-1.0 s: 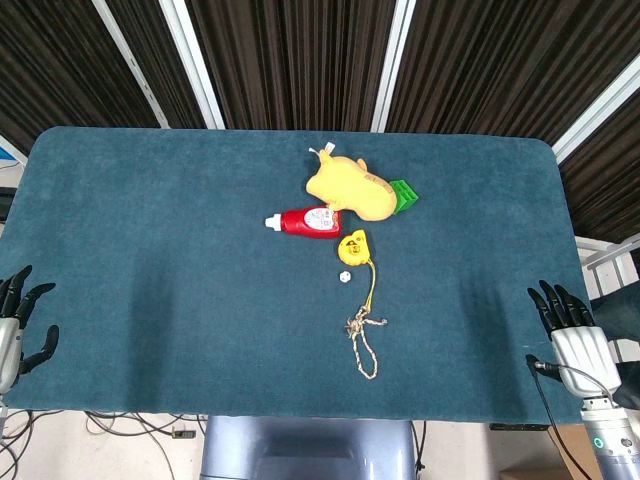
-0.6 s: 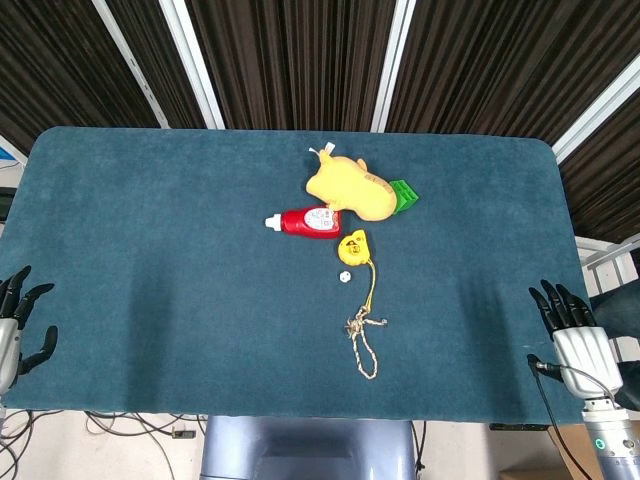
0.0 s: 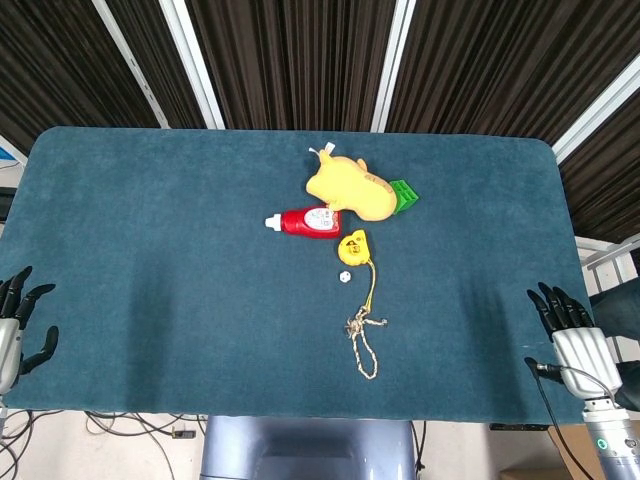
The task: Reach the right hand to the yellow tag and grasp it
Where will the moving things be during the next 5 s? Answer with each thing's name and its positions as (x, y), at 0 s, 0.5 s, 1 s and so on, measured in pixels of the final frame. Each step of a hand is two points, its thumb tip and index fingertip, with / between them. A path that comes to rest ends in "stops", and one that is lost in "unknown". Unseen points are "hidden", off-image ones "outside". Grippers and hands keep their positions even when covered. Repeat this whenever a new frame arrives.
right robot hand: (527, 360)/(528, 291) (484, 345)/(471, 276) (415, 312)/(400, 247) (364, 304)/(347, 255) (344, 286)/(337, 255) (346, 286)/(342, 265) (346, 285)/(343, 269) (345, 284)/(343, 271) (345, 284)/(343, 271) (344, 285)/(341, 272) (348, 280)/(344, 265)
human hand: outside outside outside (604, 271)/(598, 273) (609, 279)/(604, 282) (624, 291)/(618, 292) (636, 300)/(631, 303) outside outside (638, 303)/(633, 305) (637, 301)/(632, 304)

